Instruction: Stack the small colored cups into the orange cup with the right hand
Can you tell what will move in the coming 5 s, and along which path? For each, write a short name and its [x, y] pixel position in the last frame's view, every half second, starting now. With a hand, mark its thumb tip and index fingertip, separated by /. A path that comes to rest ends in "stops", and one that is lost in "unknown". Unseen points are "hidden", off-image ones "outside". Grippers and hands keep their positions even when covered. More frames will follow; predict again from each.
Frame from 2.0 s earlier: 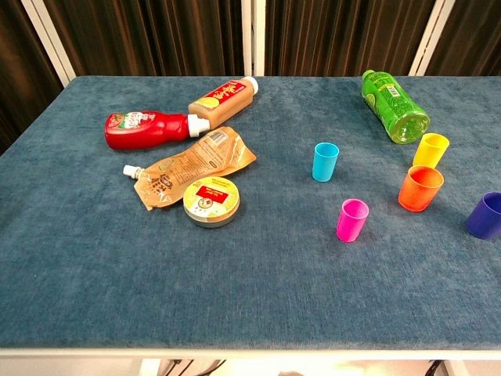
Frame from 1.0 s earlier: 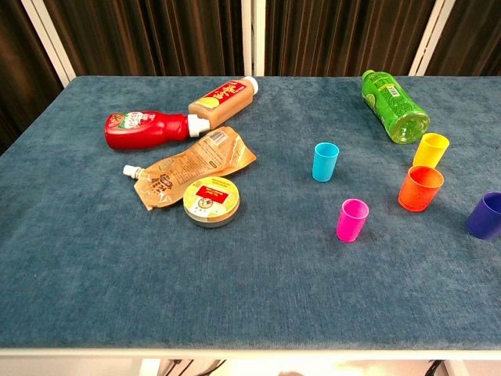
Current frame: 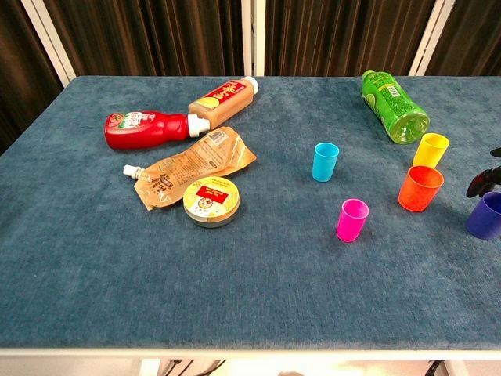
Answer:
dark blue cup: [488, 215] [488, 215] [493, 172] [454, 157] [440, 165] [421, 189] stops
yellow cup: [430, 153] [430, 153] [430, 153] [430, 153] [430, 153] [430, 153] [430, 153] [430, 153] [430, 153] [431, 149] [419, 131]
five-fingered robot hand: [499, 233]/[470, 194] [498, 229]/[475, 200] [499, 182]/[485, 157] [456, 168]/[439, 142] [445, 172]/[424, 138] [443, 172]/[408, 97] [459, 152]/[429, 93] [452, 159]/[427, 115] [440, 162]/[421, 131] [435, 159]/[421, 135] [424, 142]/[409, 116]

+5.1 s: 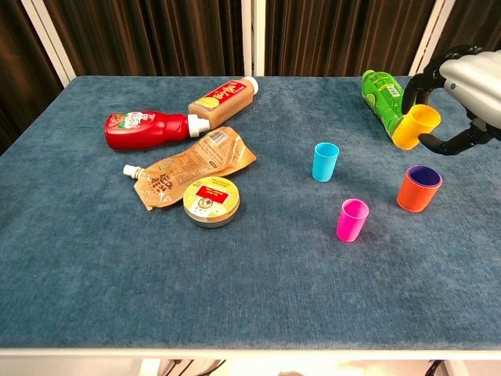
yellow cup: [416, 127] [436, 148] [434, 164] [422, 182] [420, 186] hidden hidden hidden [420, 186] stops
light blue cup: [325, 162] [325, 162] [325, 162] [325, 162] [325, 162] [325, 162] [325, 160] [328, 149] [402, 109] [443, 149] [435, 166]
five-fingered robot hand: [421, 138]/[406, 111] [442, 160]/[421, 133] [440, 175]/[420, 150] [416, 166]/[380, 104] [366, 170]/[333, 113] [336, 172]/[311, 132] [328, 167]/[312, 143] [330, 158]/[317, 137] [406, 120]/[390, 96] [447, 159]/[429, 137] [440, 178]/[420, 156]

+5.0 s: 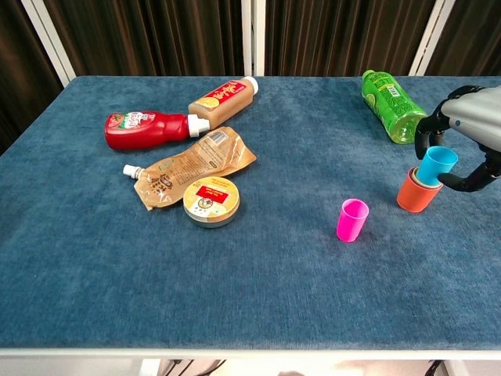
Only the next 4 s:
light blue cup: [435, 166] [420, 184] hidden hidden hidden hidden [420, 184] stops
pink cup: [352, 220] [352, 220] [352, 220] [352, 220] [353, 215] [371, 182] [426, 133] [431, 159] [422, 179]
five-fingered robot hand: [440, 178]/[420, 156] [415, 200]/[364, 131] [382, 237]/[332, 180] [362, 233]/[332, 201] [362, 226]/[338, 202] [379, 191]/[360, 169] [433, 142]/[416, 119] [443, 163]/[423, 132] [457, 163]/[423, 81]

